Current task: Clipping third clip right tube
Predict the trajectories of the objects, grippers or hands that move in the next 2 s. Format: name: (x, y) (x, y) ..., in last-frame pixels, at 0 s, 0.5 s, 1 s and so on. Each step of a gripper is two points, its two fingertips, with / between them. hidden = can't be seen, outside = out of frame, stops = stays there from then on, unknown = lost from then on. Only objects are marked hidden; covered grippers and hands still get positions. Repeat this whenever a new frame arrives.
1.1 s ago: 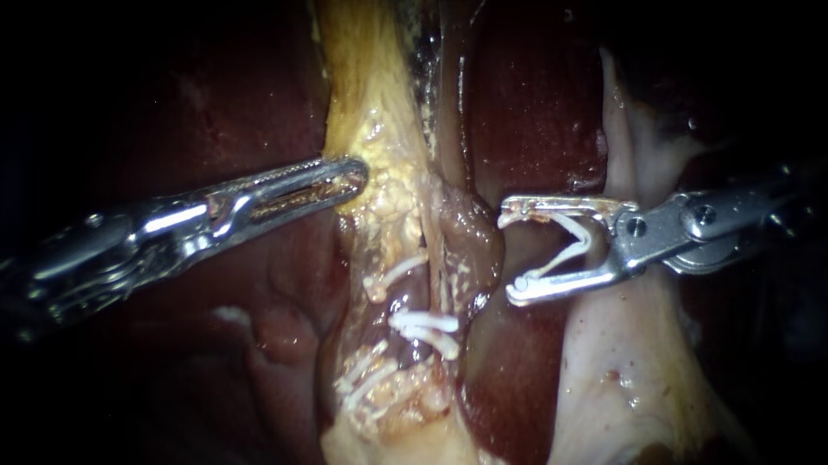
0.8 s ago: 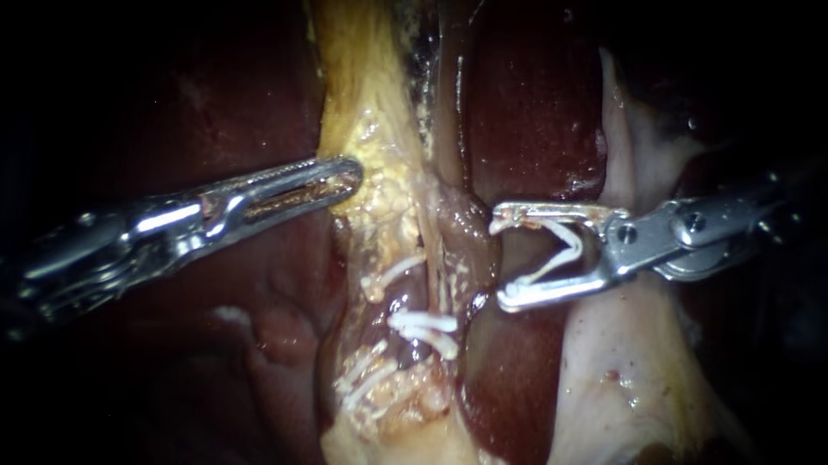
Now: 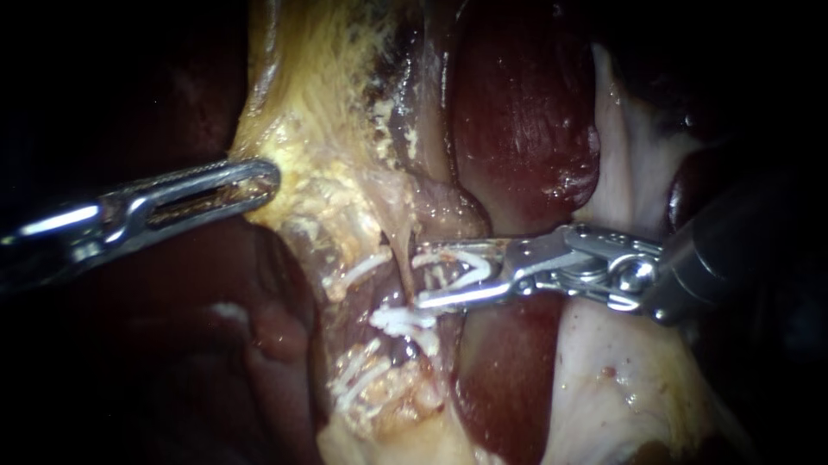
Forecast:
white surgical clip: (458, 271) (412, 289) (392, 301) (399, 271) (392, 264)
right gripper: (417, 252)/(418, 302) (369, 273)/(372, 323) (340, 292)/(353, 332) (348, 264)/(361, 293) (347, 257)/(349, 269)

